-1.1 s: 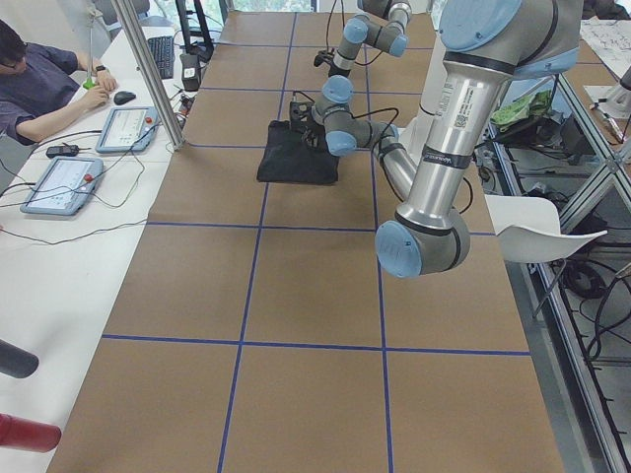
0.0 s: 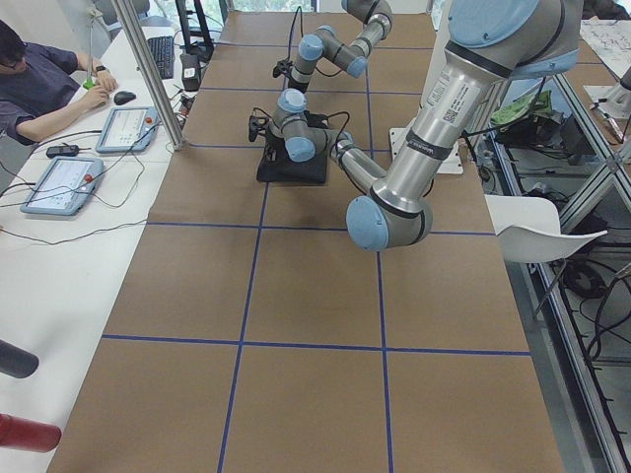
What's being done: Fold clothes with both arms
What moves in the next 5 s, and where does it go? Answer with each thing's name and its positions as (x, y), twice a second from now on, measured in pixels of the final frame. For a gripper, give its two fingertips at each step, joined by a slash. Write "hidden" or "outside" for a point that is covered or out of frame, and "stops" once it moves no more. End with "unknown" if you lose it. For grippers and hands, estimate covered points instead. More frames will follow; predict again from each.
robot's left gripper: (267, 159)/(267, 158) (263, 162)/(265, 148) (265, 169)/(269, 148) (265, 170)/(269, 149) (266, 170)/(271, 149) (268, 168)/(273, 147) (270, 167)/(275, 145) (267, 169)/(273, 148) (258, 189)/(271, 172) (241, 234)/(259, 215) (235, 294)/(255, 269)
robot's right gripper: (289, 113)/(289, 113) (278, 111)/(284, 104) (290, 115)/(298, 104) (310, 132)/(314, 122) (306, 136)/(306, 136) (287, 134)/(287, 134) (260, 117)/(260, 117) (259, 108)/(259, 107) (276, 83)/(277, 73) (292, 44)/(289, 32) (310, 19)/(306, 10)

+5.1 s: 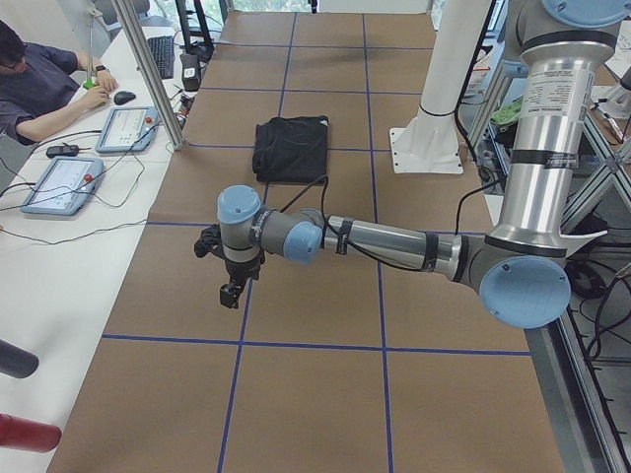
robot's left gripper: (235, 307)/(254, 282) (243, 355)/(262, 324) (258, 364)/(274, 330) (273, 365)/(288, 331) (268, 349)/(286, 317) (273, 349)/(290, 316) (278, 350)/(293, 316) stops
robot's right gripper: (315, 15)/(311, 6) (329, 11)/(326, 3) stops

